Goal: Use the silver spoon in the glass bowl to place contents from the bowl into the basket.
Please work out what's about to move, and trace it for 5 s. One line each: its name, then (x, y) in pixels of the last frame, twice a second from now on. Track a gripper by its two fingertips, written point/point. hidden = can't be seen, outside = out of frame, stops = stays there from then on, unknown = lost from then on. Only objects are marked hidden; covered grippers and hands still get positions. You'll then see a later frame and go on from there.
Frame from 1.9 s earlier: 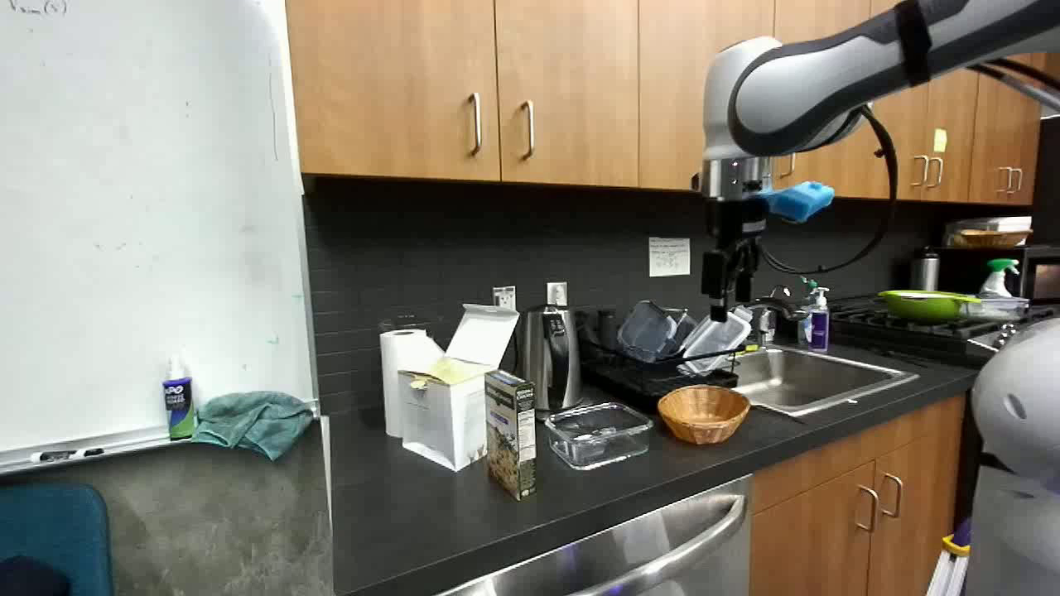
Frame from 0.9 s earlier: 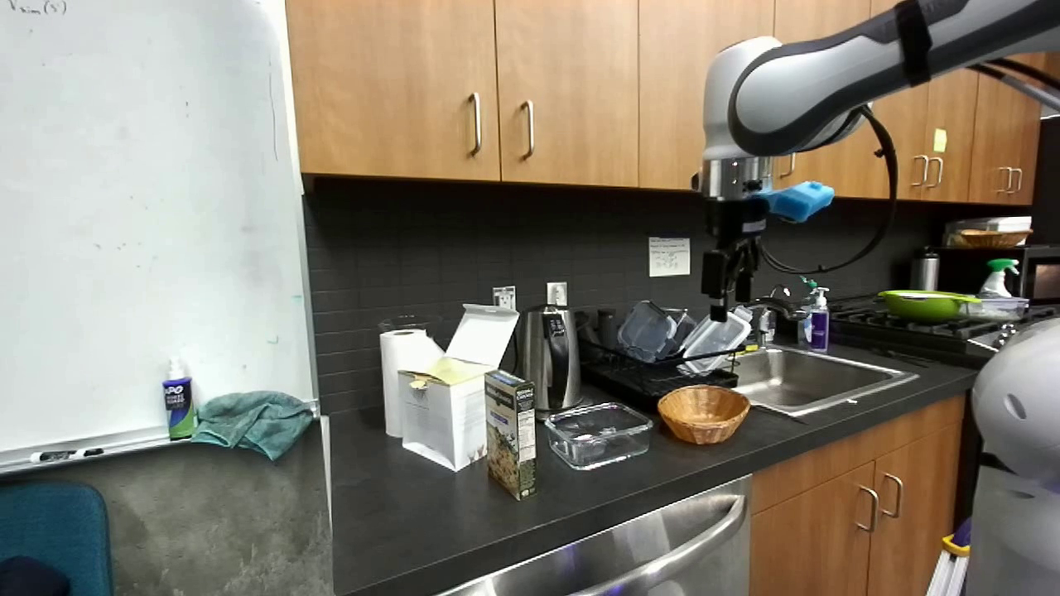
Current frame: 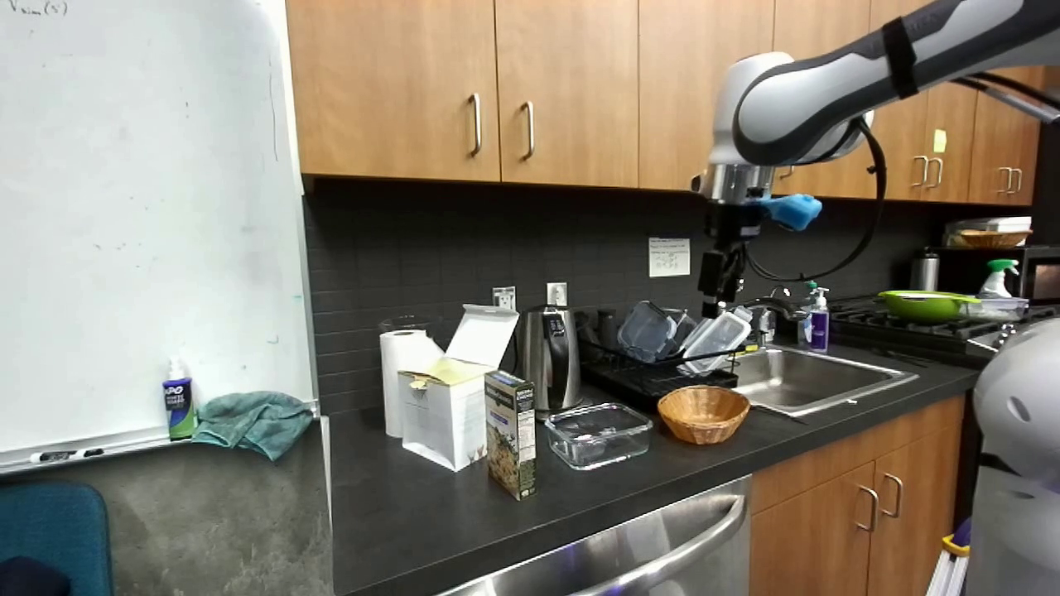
gripper: (725, 302)/(709, 317) (702, 308)/(693, 324) (679, 318)/(678, 336) (661, 328)/(669, 348) (648, 340)/(661, 361) (636, 353)/(655, 374) (633, 361)/(657, 383) (626, 364)/(652, 386) (615, 366)/(641, 389) (607, 373)/(633, 397) (604, 385)/(631, 408)

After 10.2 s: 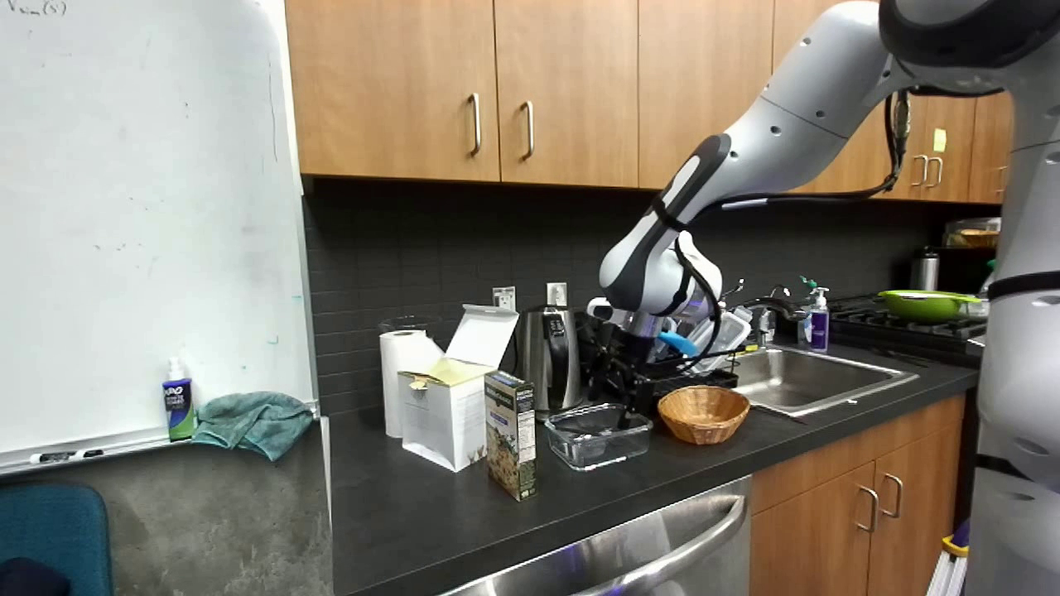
gripper: (593, 401)/(621, 427) (590, 400)/(618, 425) (583, 399)/(610, 424) (576, 403)/(603, 428) (573, 408)/(601, 431) (569, 412)/(596, 435) (564, 415)/(592, 439) (566, 420)/(593, 443) (570, 430)/(588, 446) (575, 439)/(586, 448) (578, 441)/(583, 446)

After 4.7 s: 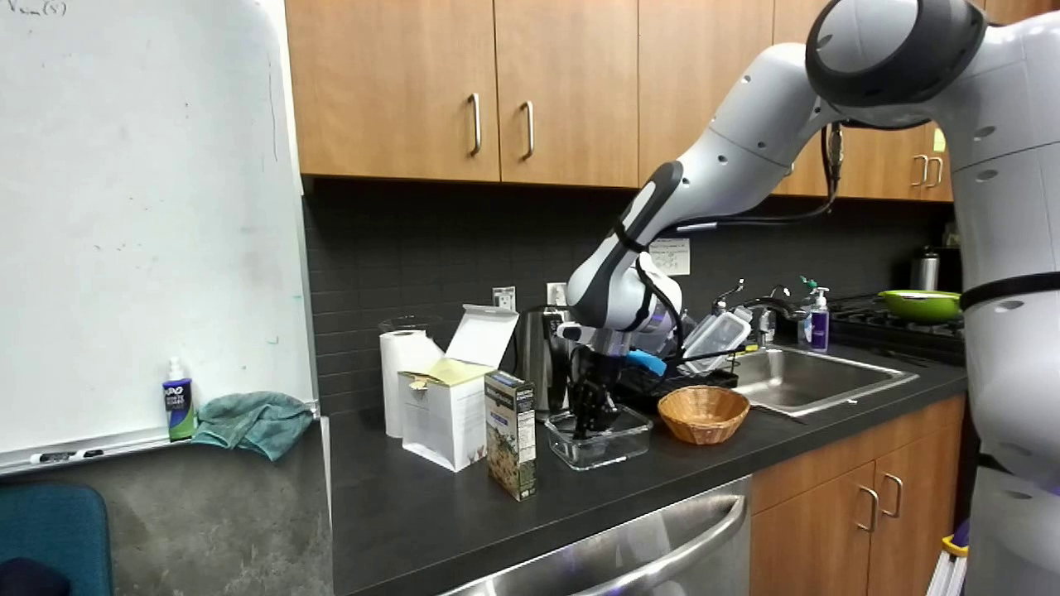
silver spoon: (591, 437) (591, 436) (590, 434) (588, 426) (585, 415) (585, 404) (588, 393) (596, 382) (616, 381) (637, 381) (654, 386)
gripper: (578, 441)/(583, 446) (578, 441)/(583, 445) (576, 437)/(581, 441) (576, 428)/(580, 431) (574, 417)/(578, 420) (574, 409)/(578, 412) (578, 400)/(582, 403) (588, 392)/(591, 395) (603, 391)/(607, 394) (625, 390)/(630, 393) (644, 392)/(649, 395)

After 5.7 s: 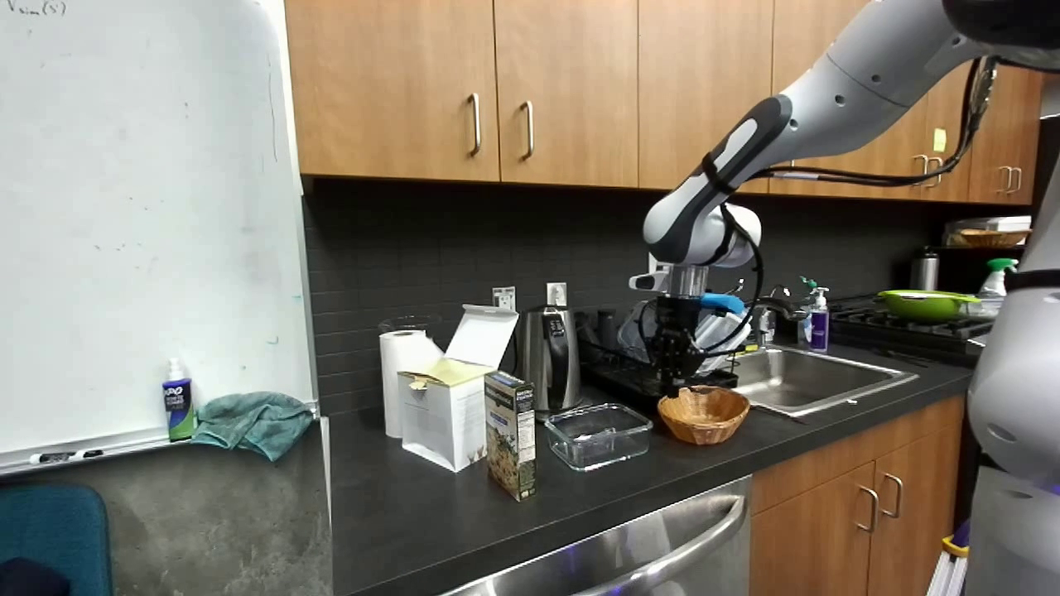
silver spoon: (677, 392) (690, 394) (694, 394) (692, 394) (691, 395) (694, 401) (698, 410) (699, 412) stops
gripper: (665, 395)/(671, 397) (678, 395)/(685, 397) (687, 394)/(695, 396) (679, 392)/(687, 395) (678, 394)/(686, 396) (684, 401)/(692, 404) (689, 412)/(697, 414) (689, 415)/(697, 417) (686, 409)/(694, 411) (681, 410)/(697, 414) (665, 396)/(701, 408)

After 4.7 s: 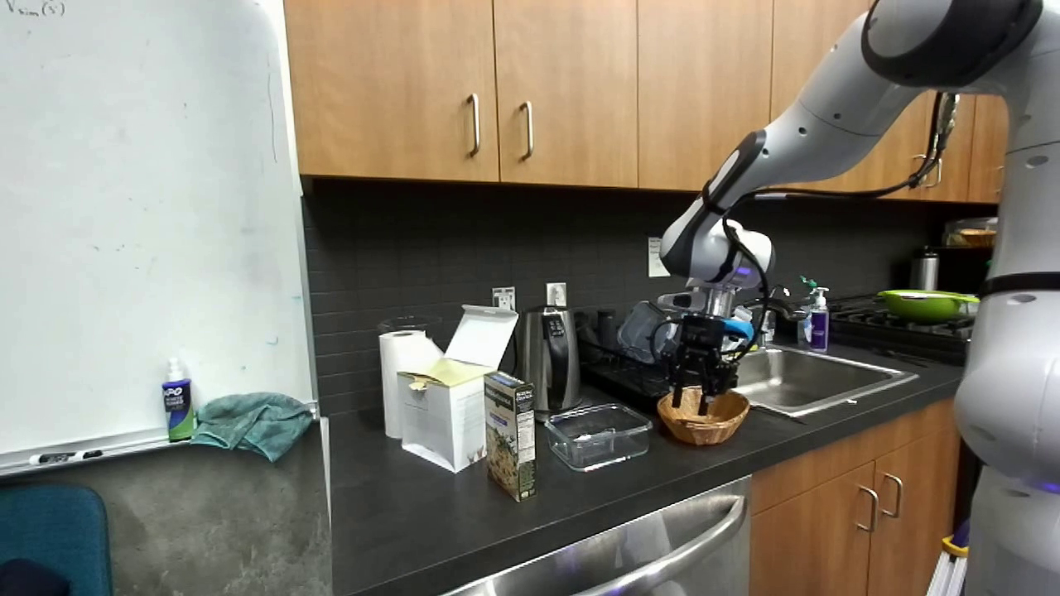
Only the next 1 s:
gripper: (677, 407)/(701, 414) (658, 388)/(698, 401) (645, 378)/(681, 392)

